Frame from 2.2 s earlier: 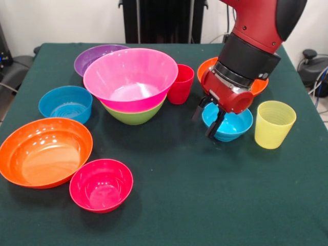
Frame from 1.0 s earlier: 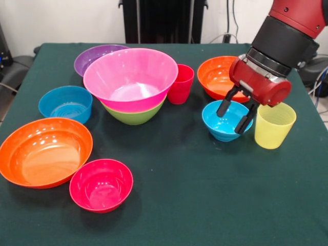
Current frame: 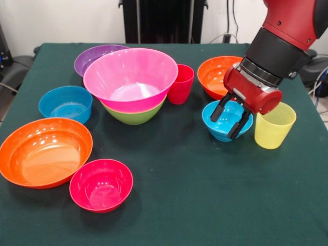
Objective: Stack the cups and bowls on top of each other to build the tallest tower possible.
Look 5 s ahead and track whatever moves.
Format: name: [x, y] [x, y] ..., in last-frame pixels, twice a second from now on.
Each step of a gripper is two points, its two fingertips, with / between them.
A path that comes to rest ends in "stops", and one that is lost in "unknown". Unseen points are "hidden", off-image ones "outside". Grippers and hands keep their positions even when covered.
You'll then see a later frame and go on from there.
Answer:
gripper: [228, 136]/[216, 123] [227, 136]/[215, 123] [228, 137]/[216, 124] [231, 138]/[219, 125] [239, 139]/[226, 126] [242, 139]/[229, 126] [247, 138]/[234, 126] [247, 138]/[235, 126] [245, 137]/[233, 125] [243, 137]/[231, 125] [242, 137]/[231, 125]

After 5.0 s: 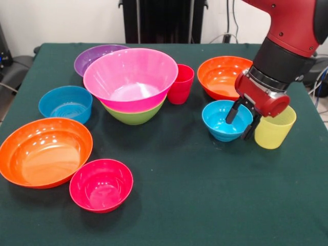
small light blue bowl: [227, 120] [227, 120] [224, 117] [224, 117] [224, 117] [219, 116] [214, 115] [214, 116] [214, 117] [219, 112] [229, 101]
gripper: [242, 137]/[231, 125] [240, 138]/[228, 126] [230, 141]/[220, 128] [230, 141]/[220, 128] [230, 141]/[220, 128] [230, 141]/[220, 128] [226, 135]/[225, 133] [226, 135]/[225, 133] [227, 134]/[226, 133] [230, 125]/[230, 125] [239, 111]/[239, 111]

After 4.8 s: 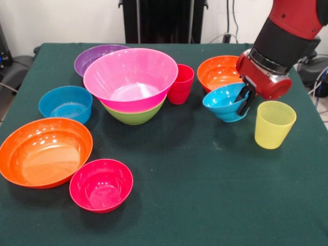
small light blue bowl: [228, 102] [231, 96] [234, 81] [246, 46] [249, 17] [228, 5] [201, 1] [183, 0] [170, 0] hidden hidden
gripper: [237, 113]/[237, 113] [241, 110]/[241, 110] [244, 97]/[244, 97] [258, 59]/[258, 59] [266, 27]/[266, 27] [234, 7]/[234, 7] outside outside outside outside outside

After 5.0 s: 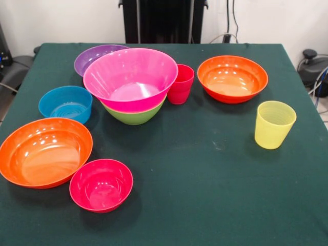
small light blue bowl: hidden [113, 1] [107, 6] [110, 19] [112, 38] [116, 57] [121, 61] [126, 64] [131, 68] [131, 69] [129, 68]
gripper: outside [119, 3]/[119, 3] [115, 22]/[115, 22] [120, 35]/[120, 35] [122, 56]/[122, 56] [126, 74]/[126, 74] [133, 78]/[133, 78] [137, 80]/[137, 80] [142, 83]/[142, 83] [143, 84]/[143, 84] [140, 83]/[140, 83]

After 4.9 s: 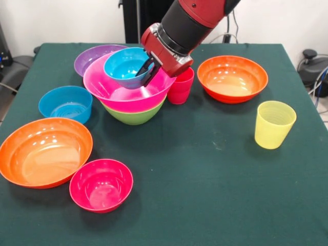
small light blue bowl: [130, 68] [125, 67] [125, 69] [138, 79] [129, 81] [125, 82] stops
gripper: [141, 83]/[141, 83] [136, 83]/[136, 83] [134, 83]/[134, 83] [139, 90]/[128, 76] [140, 89]/[128, 75] [140, 88]/[128, 73] [139, 84]/[126, 70] [136, 82]/[123, 68] [144, 90]/[130, 77] [160, 102]/[144, 89] [174, 115]/[155, 103]

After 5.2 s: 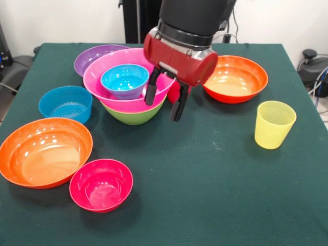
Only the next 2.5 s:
gripper: [170, 119]/[150, 107] [162, 121]/[139, 114] [169, 117]/[145, 115] [173, 116]/[149, 113] [164, 112]/[140, 109] [152, 114]/[127, 110]

